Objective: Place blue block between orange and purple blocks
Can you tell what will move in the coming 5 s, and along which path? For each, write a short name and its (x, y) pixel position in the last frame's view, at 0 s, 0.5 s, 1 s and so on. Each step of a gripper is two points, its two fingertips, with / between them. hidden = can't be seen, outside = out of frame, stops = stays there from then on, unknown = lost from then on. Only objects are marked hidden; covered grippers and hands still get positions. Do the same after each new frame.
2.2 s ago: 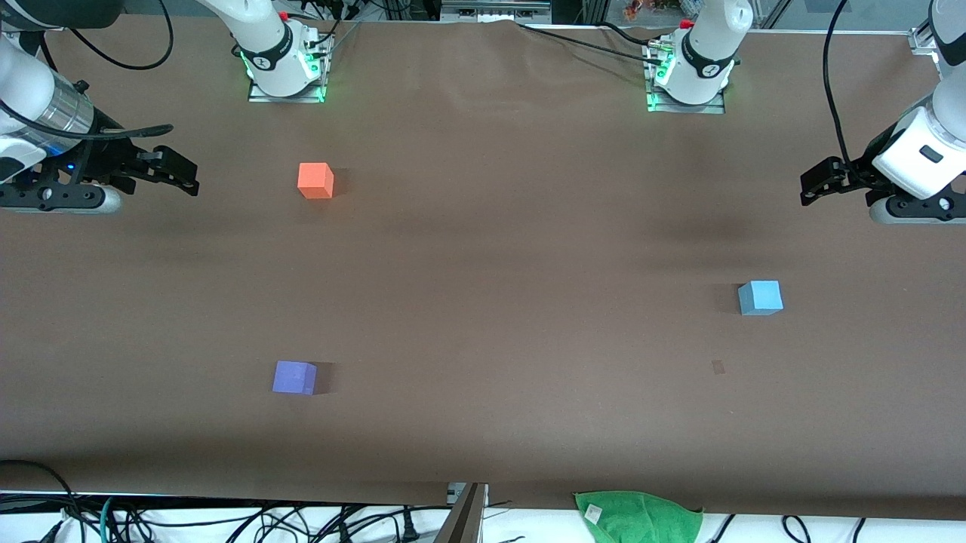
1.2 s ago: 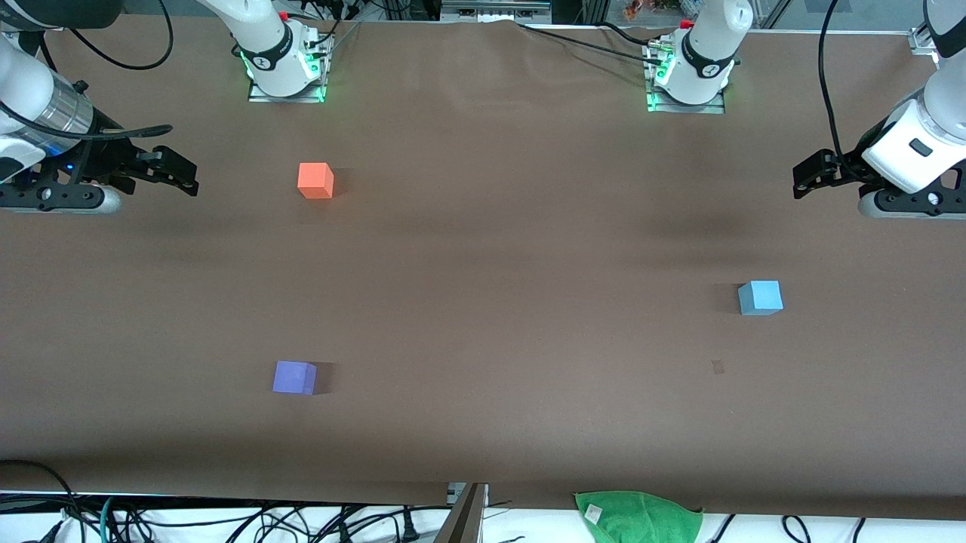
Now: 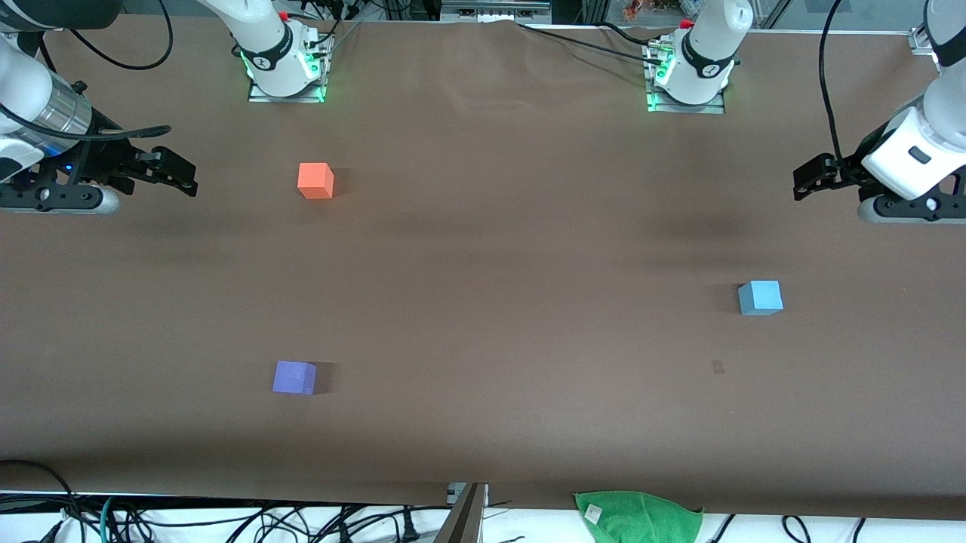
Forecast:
light blue block: (761, 297) (761, 297) (761, 297) (761, 297) (761, 297) (761, 297) (762, 295) (634, 270) hidden hidden hidden
robot's left gripper: (797, 195)/(857, 196) (798, 221)/(854, 220) (786, 291)/(836, 291) (758, 307)/(802, 308) (742, 305)/(782, 306) (747, 304)/(771, 305) (746, 300)/(774, 304) (625, 277)/(653, 282) (497, 268)/(523, 271) (474, 270)/(498, 272) (482, 279)/(524, 280)
robot's right gripper: (135, 190)/(193, 191) (134, 192)/(192, 193) (134, 192)/(192, 193) (138, 195)/(195, 196) (148, 204)/(204, 205) (156, 209)/(211, 211) (158, 211)/(213, 213) (152, 215)/(208, 216) (158, 223)/(213, 224) stops

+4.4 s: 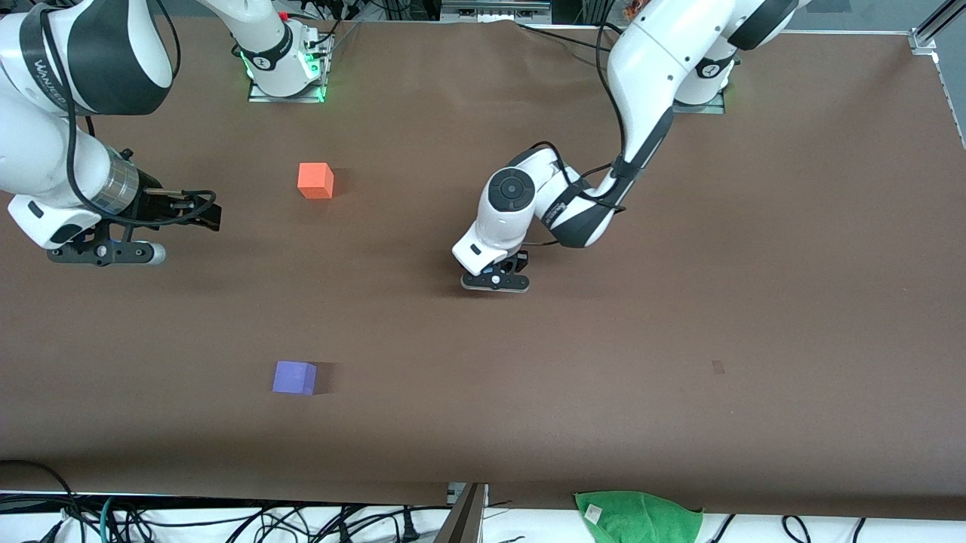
light blue block: hidden hidden (491, 271) (491, 271) (491, 271) (491, 271) (491, 271) (442, 279) (375, 290) (314, 299) (309, 290)
robot's left gripper: (475, 269)/(499, 271) (474, 281)/(514, 282) (548, 260)/(599, 257) (706, 267)/(768, 268) (800, 209)/(864, 210) (806, 186)/(868, 190) (803, 187)/(865, 192) stops
robot's right gripper: (161, 225)/(215, 225) (164, 225)/(218, 224) (201, 221)/(255, 217) (325, 233)/(372, 234) (446, 246)/(487, 246) (465, 256)/(504, 254) (471, 264)/(509, 260) (476, 270)/(500, 267) (403, 301)/(427, 299) (303, 287)/(326, 287) (305, 273)/(327, 274)

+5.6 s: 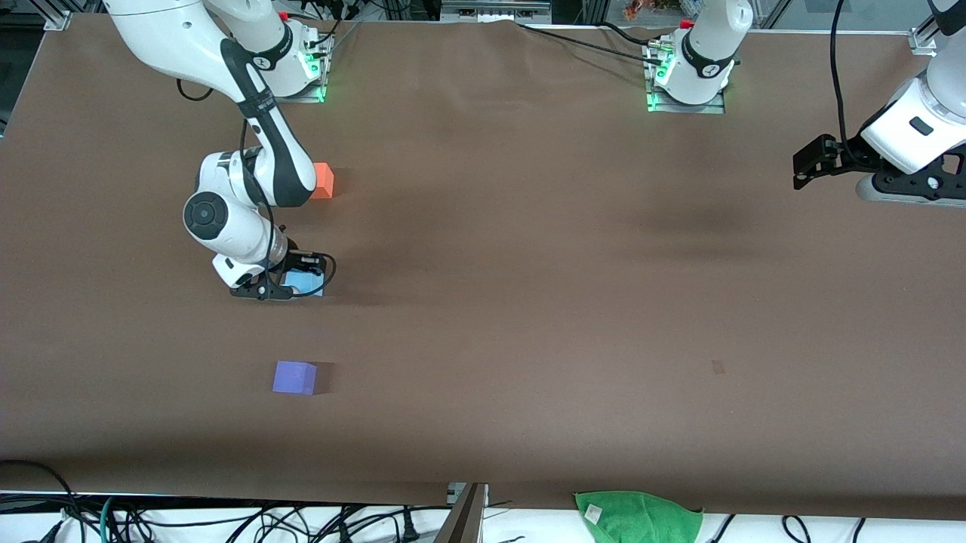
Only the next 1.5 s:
robot's right gripper: (296, 270)/(318, 271) (283, 274)/(320, 276) (251, 276)/(293, 279) (186, 219)/(237, 220)

